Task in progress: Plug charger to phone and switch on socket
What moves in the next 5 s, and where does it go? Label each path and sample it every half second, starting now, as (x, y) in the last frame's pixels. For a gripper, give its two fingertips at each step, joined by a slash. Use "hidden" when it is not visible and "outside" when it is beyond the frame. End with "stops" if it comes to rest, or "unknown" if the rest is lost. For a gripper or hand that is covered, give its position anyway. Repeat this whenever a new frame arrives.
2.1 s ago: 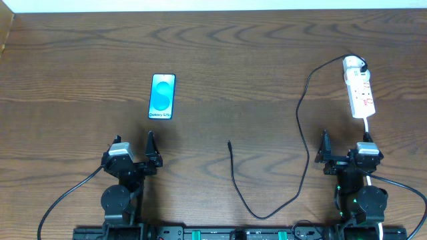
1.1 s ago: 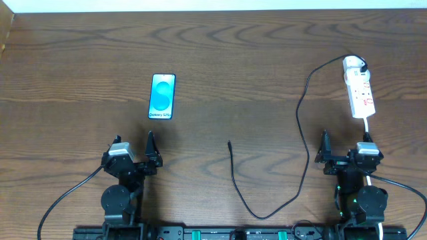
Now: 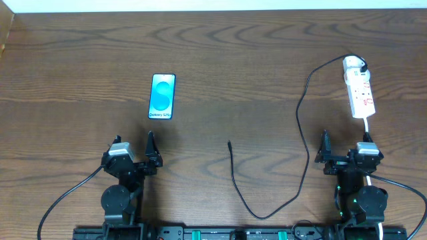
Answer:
robot's left gripper: (121, 137)/(151, 134) (121, 137)/(151, 134) (122, 137)/(152, 134) (121, 134)/(153, 133) (120, 107)/(154, 110) (130, 79)/(160, 80) (149, 91)/(158, 91) (136, 89)/(168, 88) (143, 90)/(173, 89) (147, 93)/(175, 92) (149, 96)/(177, 95)

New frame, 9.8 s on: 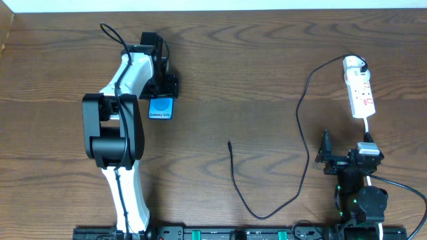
blue-screen smartphone: (162, 97) (162, 97) (162, 97) (162, 97) (162, 97) (162, 96) (156, 81) (185, 83) (203, 79) (214, 76) (214, 76)
robot's left gripper: (152, 97)/(174, 97) (153, 97)/(173, 97) (153, 97)/(173, 97) (153, 97)/(173, 97) (153, 97)/(173, 97) (153, 96)/(173, 96) (146, 81)/(168, 80) (181, 88)/(198, 77) (208, 89)/(214, 64) (213, 87)/(216, 59) (213, 87)/(216, 59)

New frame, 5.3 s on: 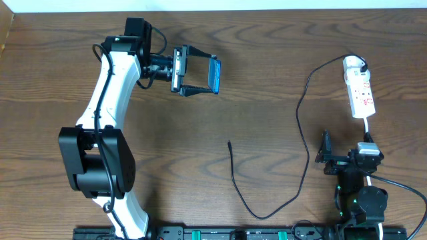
blue-screen smartphone: (214, 76) (215, 75) (215, 74) (212, 77) (196, 85) (185, 89) (178, 91) (176, 91) (176, 91) (181, 92) (191, 93)
robot's left gripper: (213, 87)/(216, 59) (213, 87)/(215, 59) (213, 87)/(215, 59) (212, 88)/(215, 61) (194, 97)/(200, 73) (173, 101)/(181, 79) (171, 101)/(180, 80) (171, 101)/(180, 79) (171, 101)/(180, 80) (172, 102)/(180, 80) (187, 105)/(194, 83)
robot's right gripper: (326, 132)/(364, 134) (326, 132)/(364, 134) (326, 132)/(364, 134) (326, 132)/(364, 134) (326, 132)/(364, 134) (326, 132)/(364, 134) (326, 132)/(364, 134) (318, 126)/(352, 124) (300, 86)/(311, 74) (264, 85)/(267, 89) (230, 92)/(236, 99)

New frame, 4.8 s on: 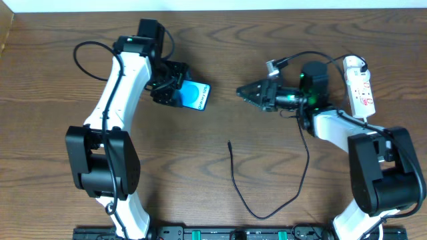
blue-screen smartphone: (185, 93) (199, 95) (210, 98) (218, 101) (220, 103) (220, 103) (236, 91) (241, 81) (242, 75) (244, 67) (246, 58)
robot's left gripper: (181, 103)/(189, 82) (196, 105)/(203, 83) (213, 110)/(222, 88) (218, 112)/(226, 91) (217, 112)/(226, 90) (217, 115)/(227, 88) (213, 110)/(226, 83) (215, 93)/(229, 65) (217, 84)/(227, 54) (215, 80)/(225, 50) (225, 66)/(235, 36)
robot's right gripper: (237, 90)/(243, 96) (227, 91)/(233, 102) (221, 96)/(227, 105) (222, 100)/(225, 104) (222, 103)/(223, 104) (223, 104)/(223, 104) (242, 91)/(243, 91) (241, 84)/(241, 84) (241, 78)/(241, 78) (243, 68)/(243, 68) (243, 56)/(243, 56)

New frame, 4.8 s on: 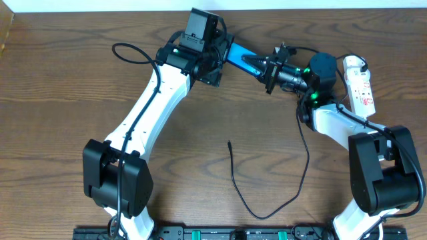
blue-screen smartphone: (245, 60) (247, 56) (247, 48) (248, 46) (248, 48) (247, 50) (247, 52) (247, 53) (246, 54) (244, 54) (243, 55)
robot's left gripper: (220, 71)/(230, 41) (233, 57)/(243, 26) (226, 51)/(235, 20) (225, 53)/(235, 23) (234, 47)/(240, 20) (234, 50)/(239, 23) (234, 50)/(239, 26) (234, 48)/(237, 33) (235, 47)/(237, 34) (235, 46)/(236, 36) (235, 41)/(235, 40)
robot's right gripper: (242, 59)/(242, 59) (243, 54)/(243, 54) (248, 47)/(247, 48) (250, 47)/(250, 47) (250, 48)/(250, 48) (249, 49)/(249, 49) (244, 51)/(244, 51) (244, 51)/(244, 51) (243, 53)/(243, 53) (242, 55)/(242, 55) (241, 55)/(241, 55)

